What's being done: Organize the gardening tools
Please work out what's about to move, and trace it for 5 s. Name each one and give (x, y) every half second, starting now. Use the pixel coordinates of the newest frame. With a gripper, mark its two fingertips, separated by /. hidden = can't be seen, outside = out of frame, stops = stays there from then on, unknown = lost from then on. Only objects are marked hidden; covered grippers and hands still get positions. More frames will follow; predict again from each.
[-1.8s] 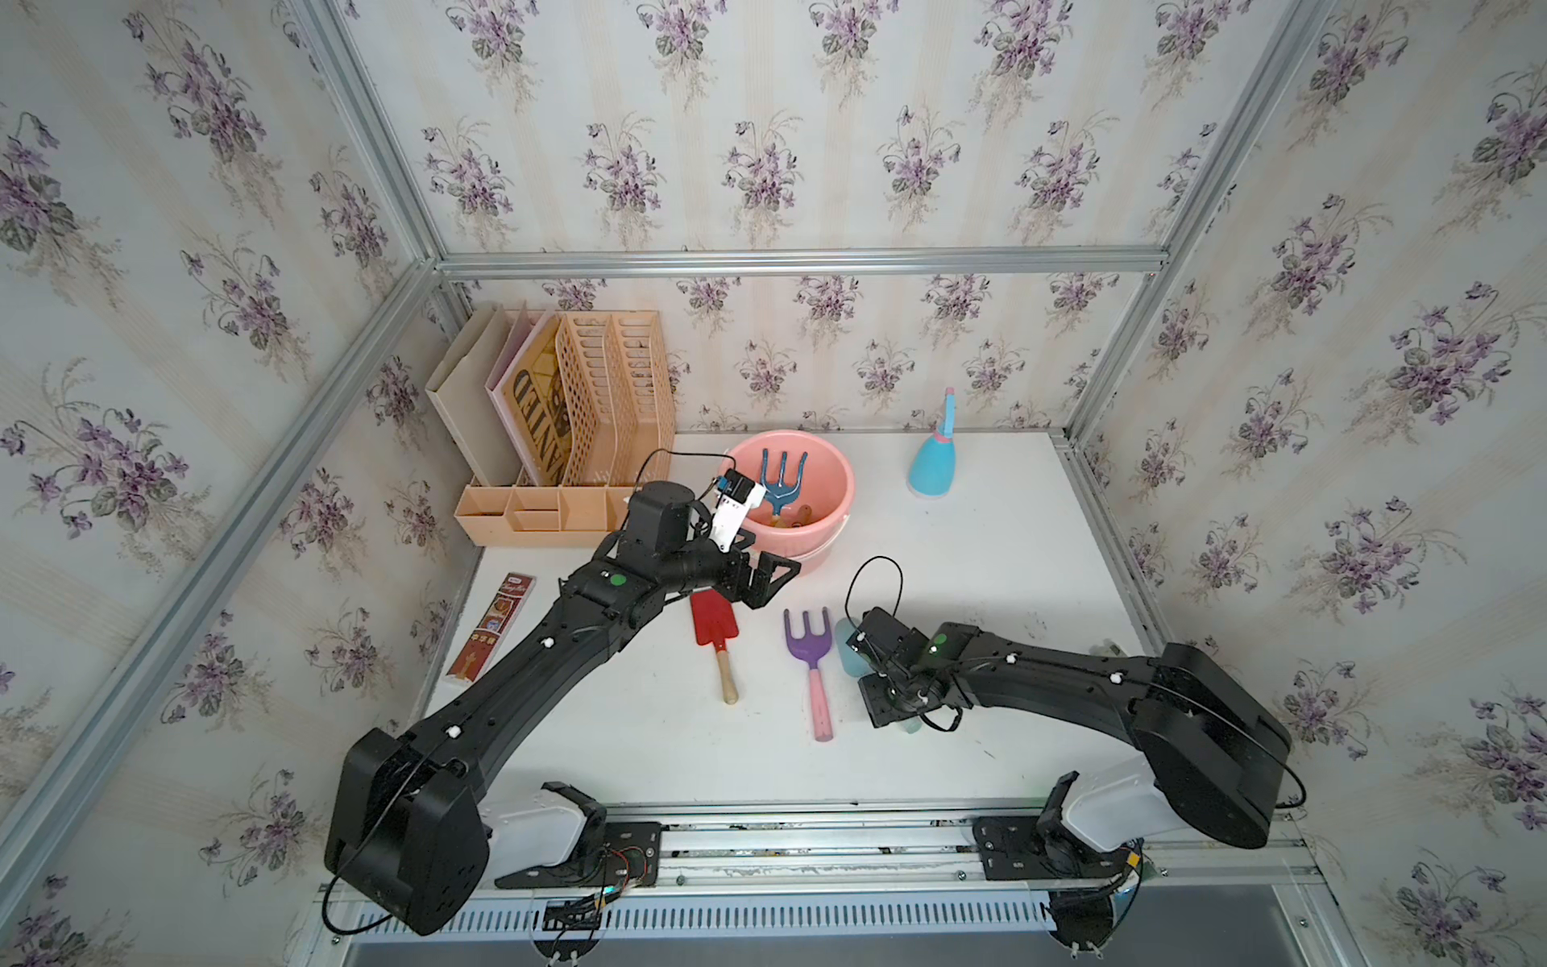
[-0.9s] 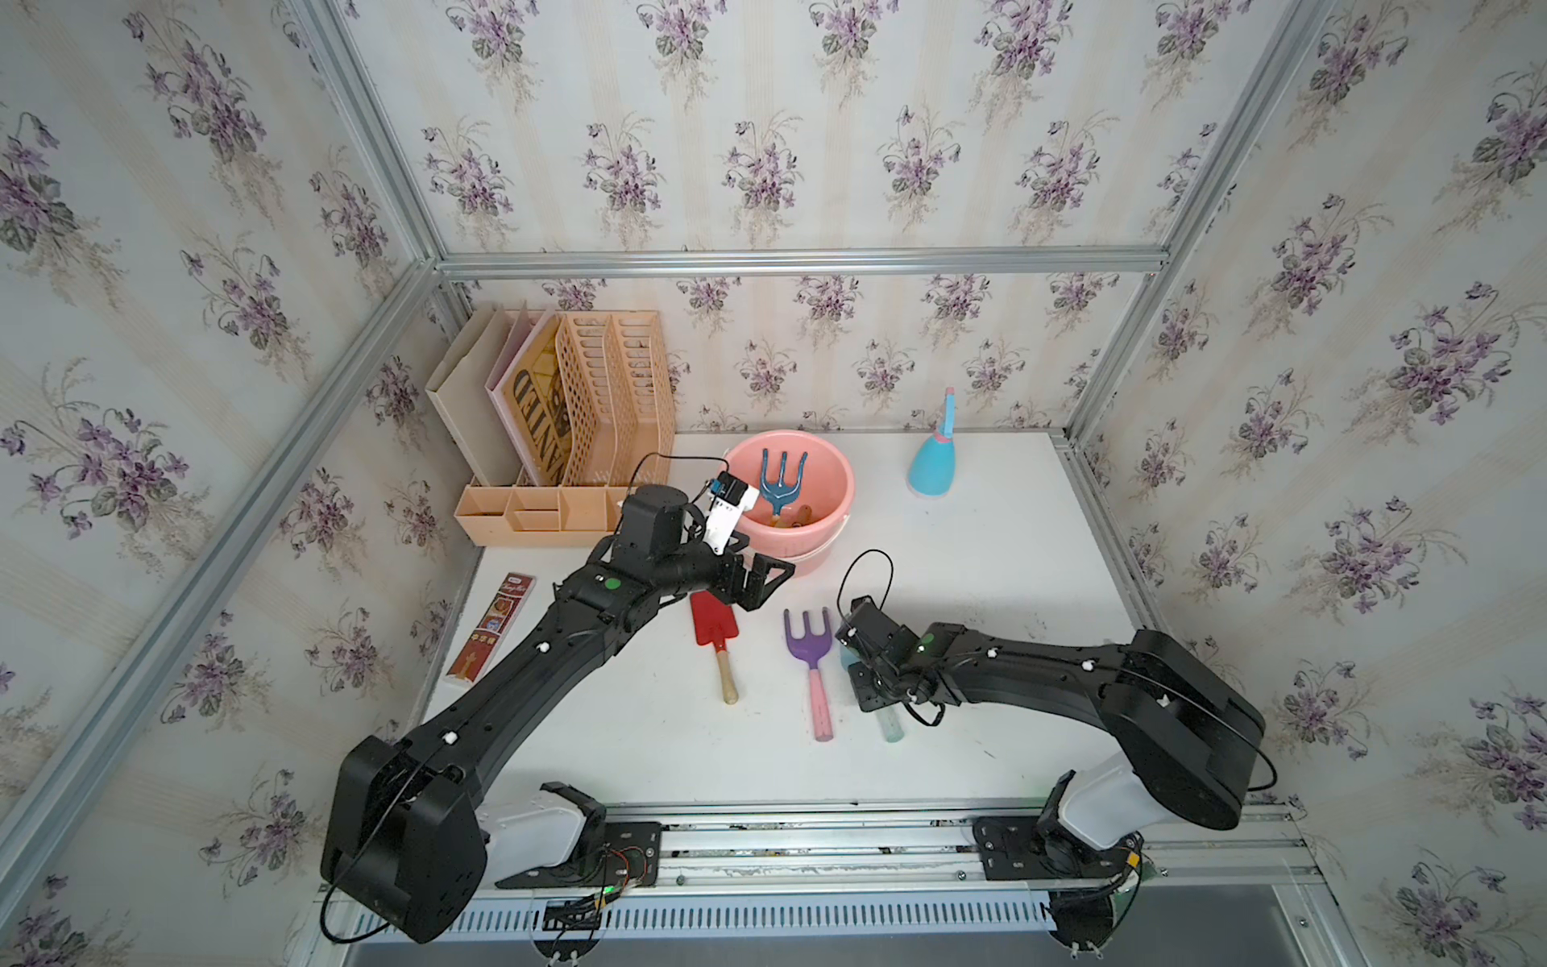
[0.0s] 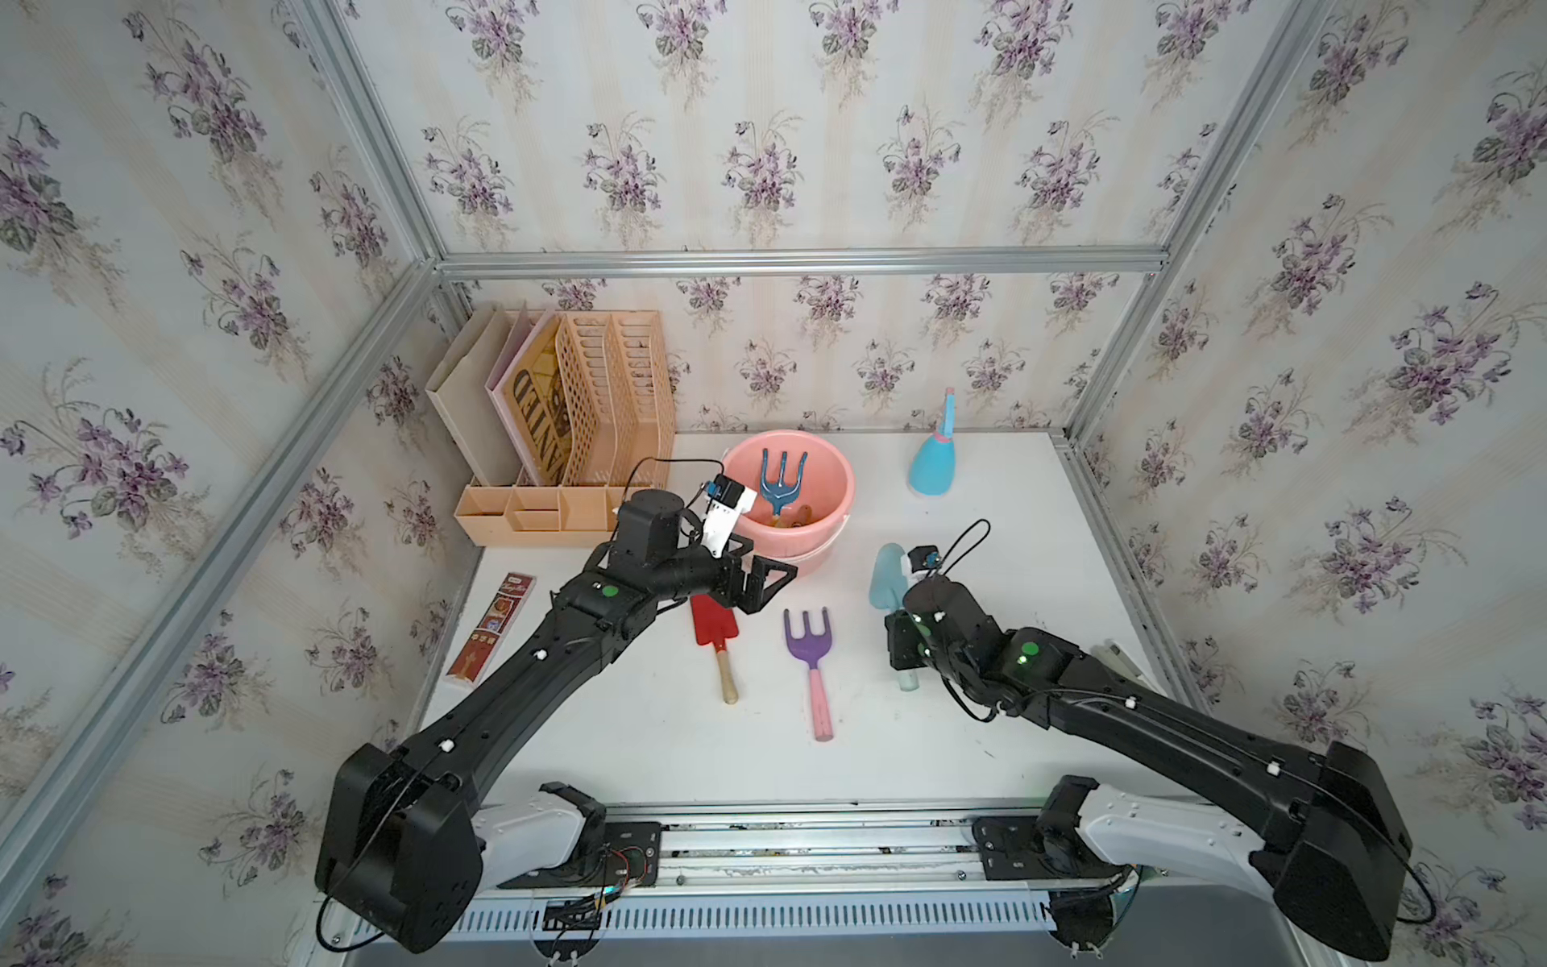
light blue trowel: (894, 612) (882, 527) (839, 462) (808, 442) (795, 444) (790, 451) (790, 459) stops
robot's left gripper: (754, 545)/(795, 571) (764, 544)/(802, 568) (751, 549)/(791, 574) (728, 555)/(769, 576) (717, 552)/(760, 571) stops
robot's right gripper: (887, 621)/(900, 620) (871, 539)/(883, 537) (823, 465)/(836, 462) (789, 439)/(801, 437) (782, 445)/(792, 443) (779, 457)/(789, 456) (784, 459)/(794, 459) (775, 469)/(797, 466) (767, 451)/(798, 447) (776, 432)/(816, 428) (824, 493)/(865, 486)

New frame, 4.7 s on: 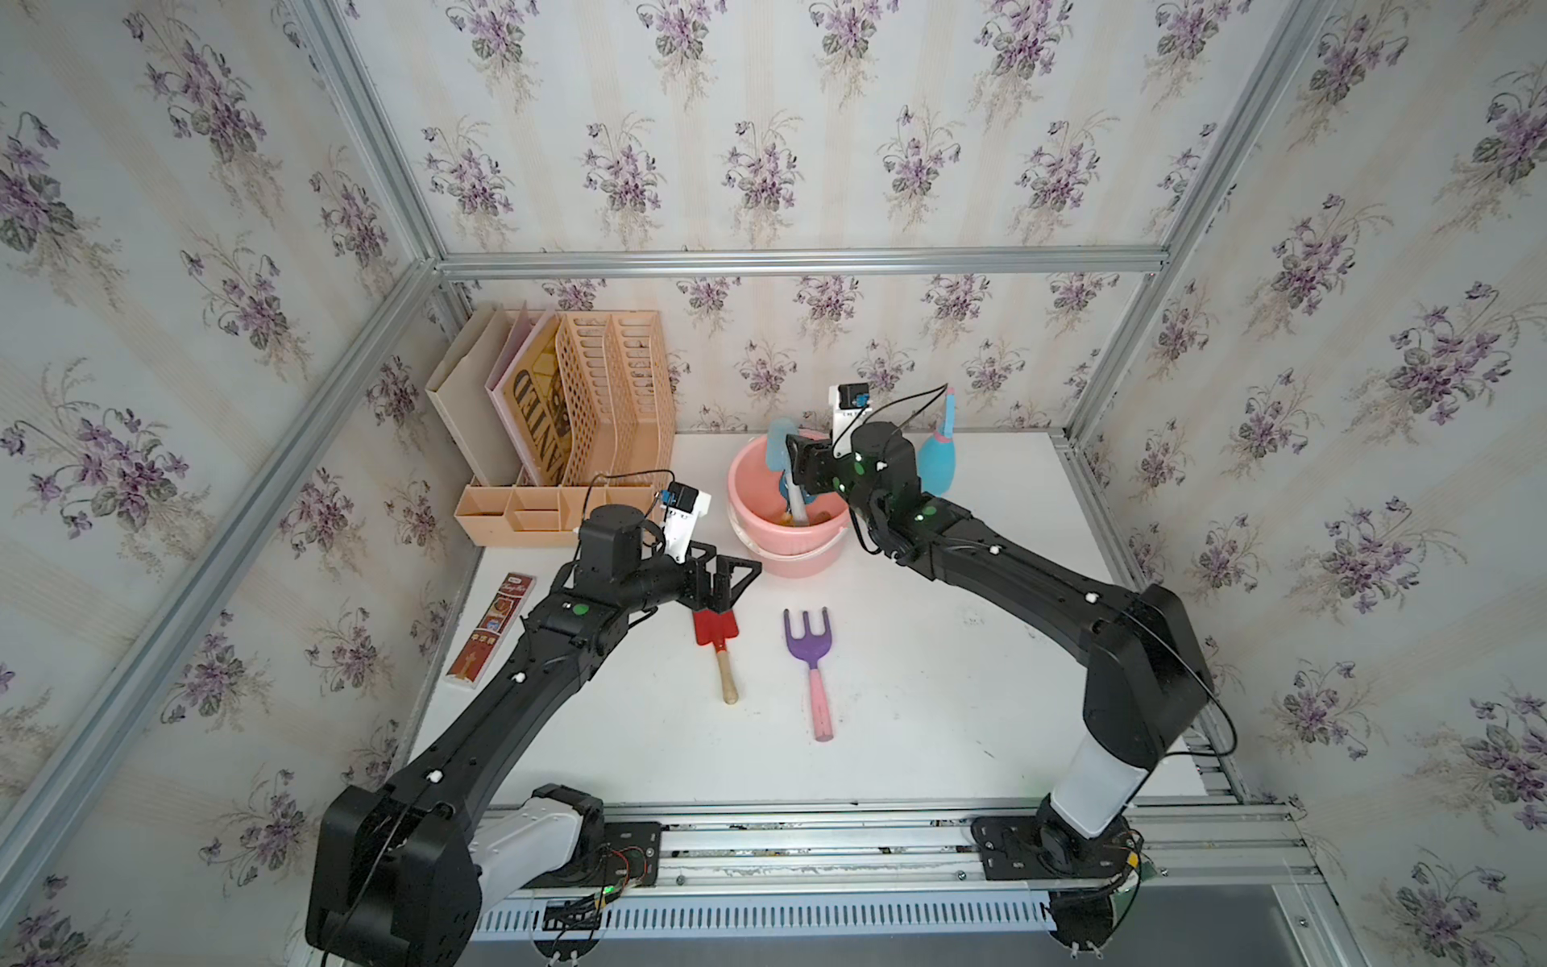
red shovel with wooden handle: (718, 641) (718, 641) (718, 641) (718, 641) (718, 641) (717, 640) (712, 632) (709, 554) (740, 433) (787, 414) (815, 423)
robot's left gripper: (716, 550)/(759, 567) (709, 560)/(754, 575) (696, 625)/(746, 631) (690, 661)/(740, 659) (704, 662)/(741, 657) (711, 660)/(735, 657) (710, 651)/(721, 650) (688, 579)/(700, 580) (730, 448)/(742, 450) (785, 422)/(796, 425) (817, 437)/(827, 440)
robot's right gripper: (788, 437)/(830, 433) (832, 535)/(873, 527) (849, 579)/(891, 570) (852, 584)/(895, 575) (857, 587)/(901, 578) (860, 586)/(904, 578) (860, 590)/(904, 582) (859, 593)/(903, 586) (862, 590)/(906, 584) stops

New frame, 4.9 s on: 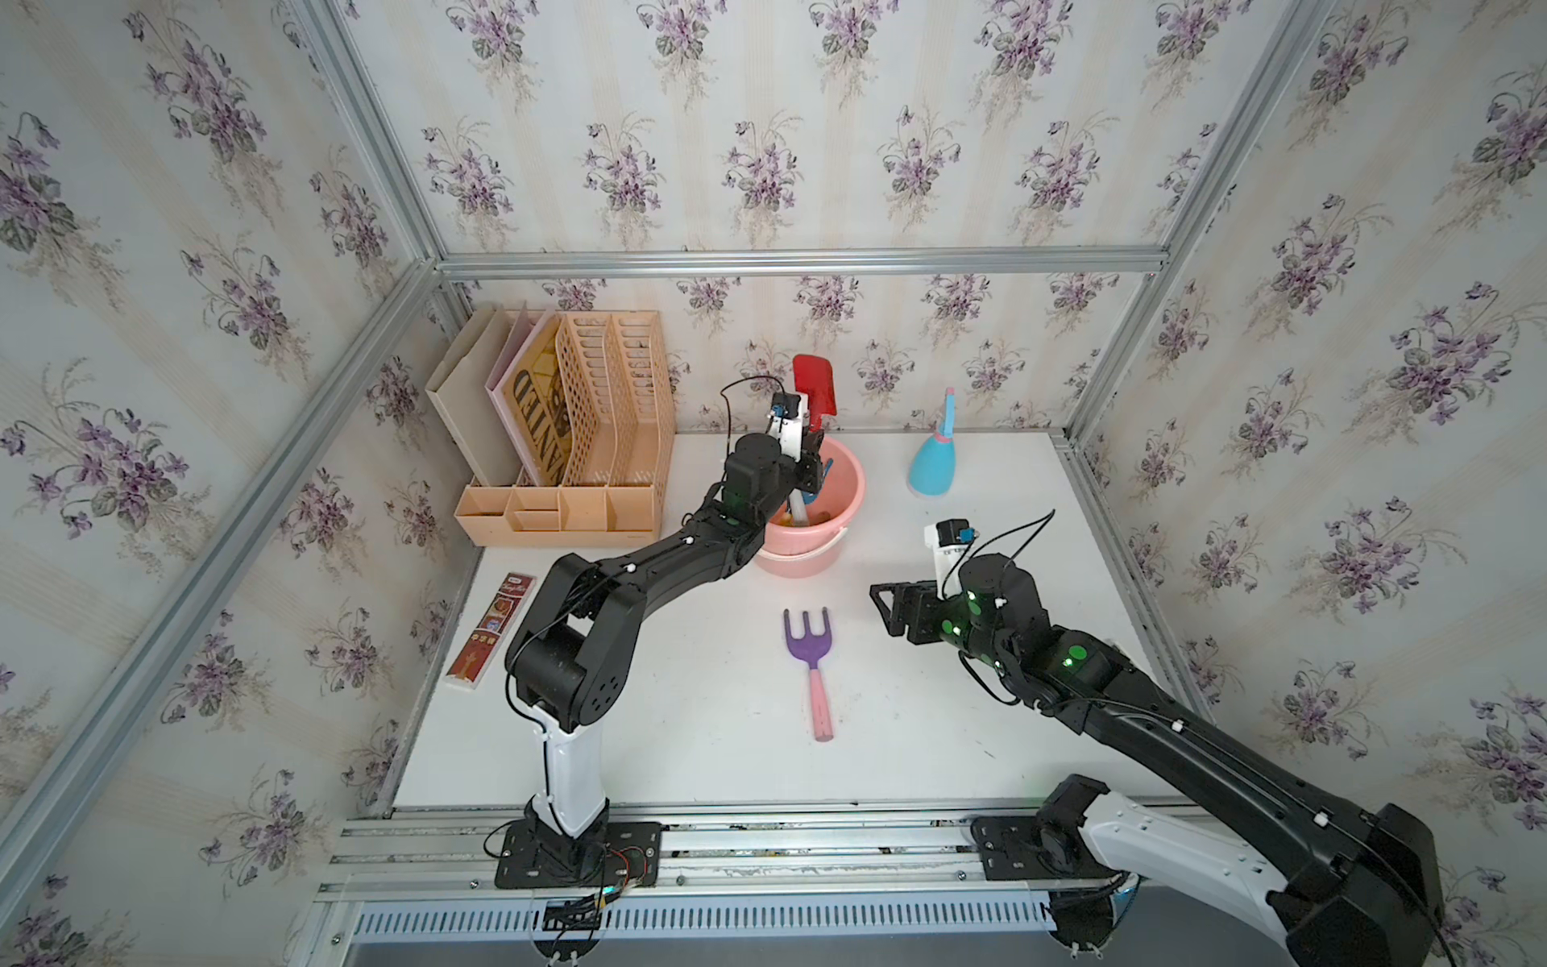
red shovel with wooden handle: (812, 418) (827, 442) (827, 450) (829, 440) (822, 452) (818, 471) (817, 482) stops
robot's left gripper: (812, 429)/(822, 432) (825, 457)/(834, 461) (825, 462)/(834, 466) (824, 450)/(833, 455) (816, 464)/(824, 470) (813, 470)/(828, 479) (804, 466)/(831, 482) (778, 433)/(826, 461) (729, 466)/(786, 492) (710, 506)/(763, 527) (700, 519)/(752, 537)
robot's right gripper: (873, 589)/(916, 586) (872, 589)/(915, 586) (873, 586)/(917, 583) (872, 587)/(916, 584) (873, 586)/(917, 583) (875, 584)/(919, 582) (875, 584)/(919, 582) (854, 608)/(896, 604) (812, 663)/(853, 650) (798, 682)/(829, 672) (801, 684)/(826, 676)

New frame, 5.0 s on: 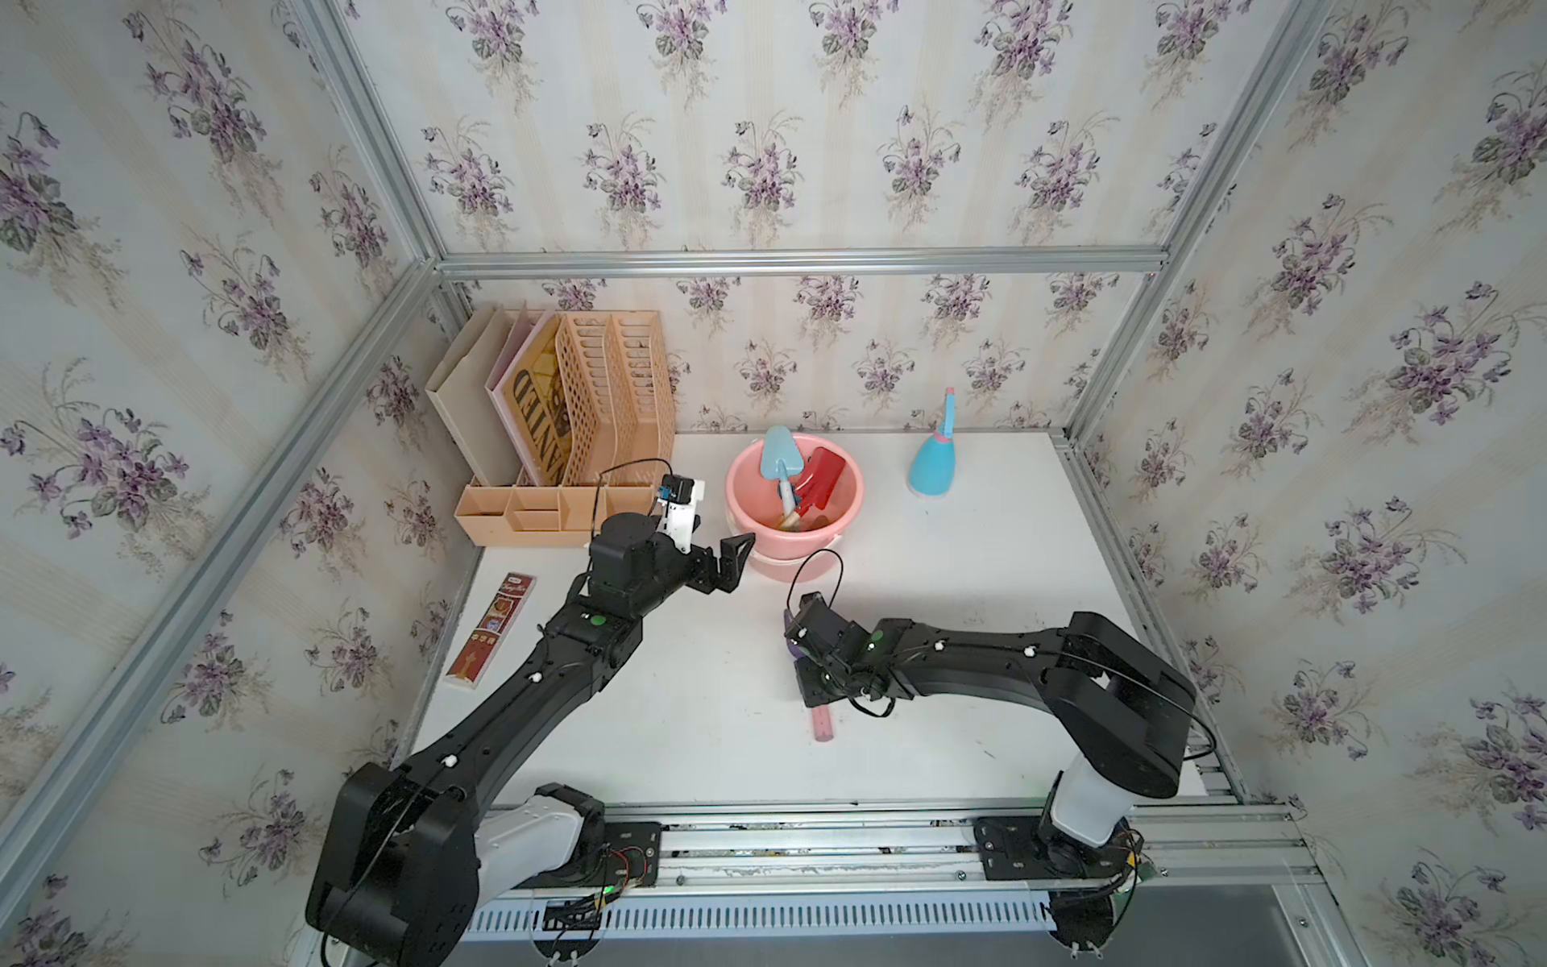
purple fork with pink handle: (812, 670) (809, 666) (835, 612) (850, 556) (824, 497) (798, 438) (784, 445) (774, 453) (772, 450) (776, 456) (775, 463)
robot's left gripper: (700, 519)/(752, 537) (704, 527)/(752, 546) (701, 545)/(749, 564) (702, 553)/(750, 570) stops
robot's right gripper: (801, 684)/(826, 676) (809, 678)/(814, 676) (824, 647)/(835, 644) (849, 557)/(861, 556) (822, 485)/(834, 482) (787, 446)/(798, 443) (768, 448)/(779, 446) (760, 457)/(770, 454) (763, 459)/(773, 456) (768, 466)/(779, 462) (764, 477)/(774, 474)

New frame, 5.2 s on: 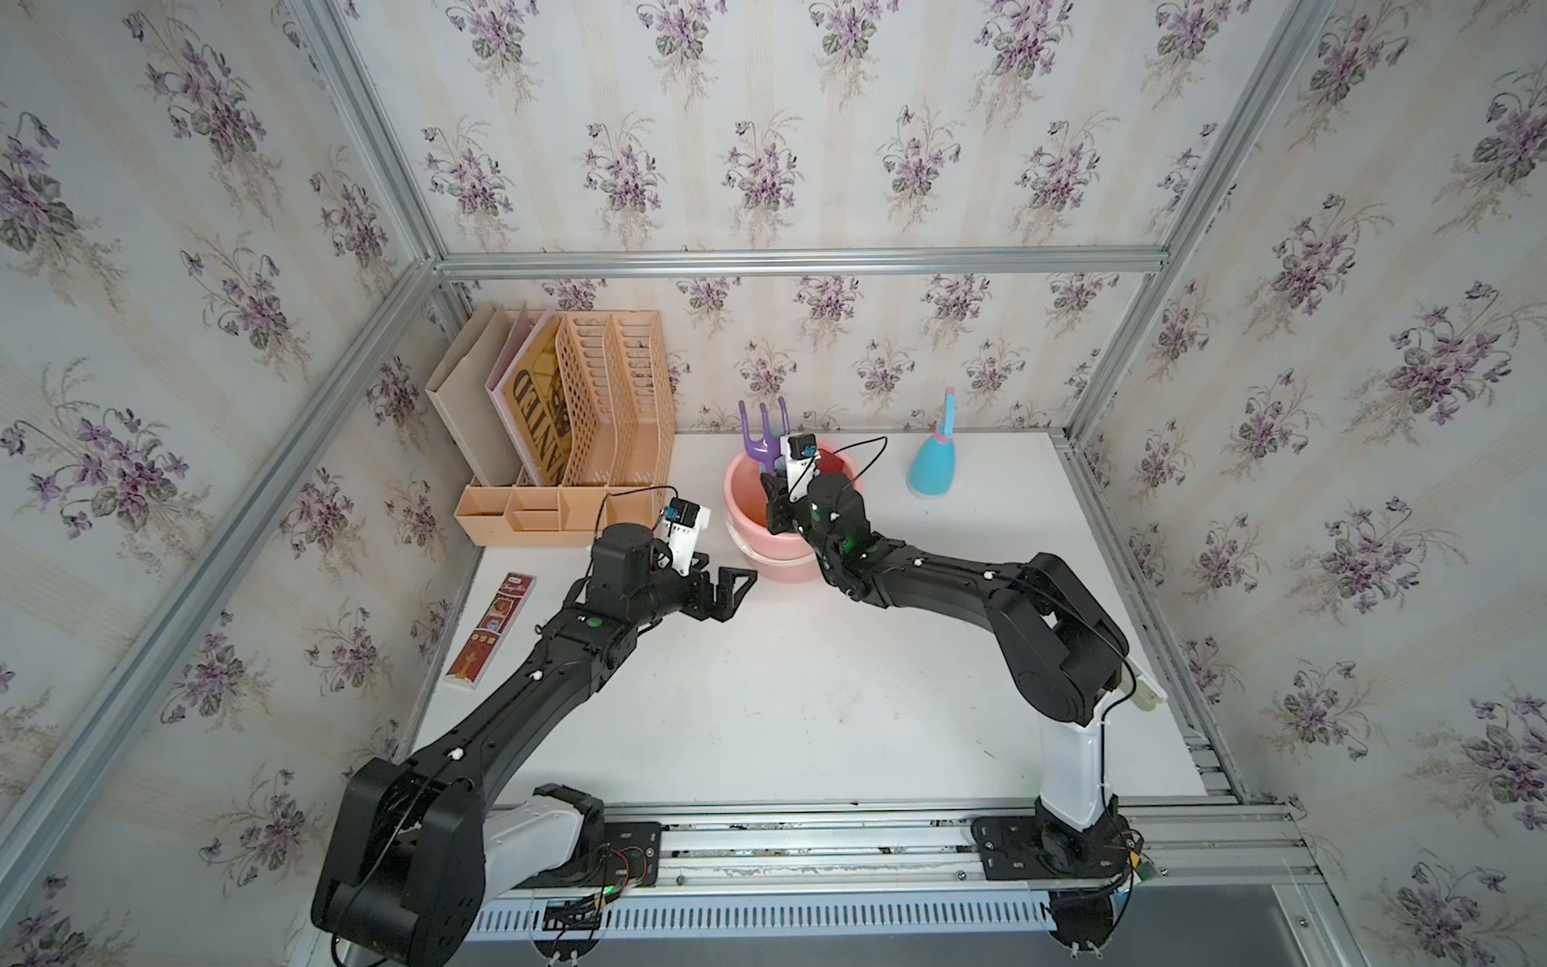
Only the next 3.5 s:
robot's left gripper: (709, 558)/(755, 576) (709, 560)/(755, 577) (709, 556)/(755, 573) (697, 549)/(746, 568) (672, 567)/(727, 588) (645, 564)/(702, 585) (599, 580)/(659, 592) (597, 561)/(655, 570)
robot's right gripper: (763, 477)/(773, 474) (758, 478)/(779, 472) (763, 468)/(798, 458) (804, 486)/(855, 472) (903, 518)/(963, 515) (964, 540)/(1028, 550) (980, 566)/(1045, 574) (999, 554)/(1064, 567)

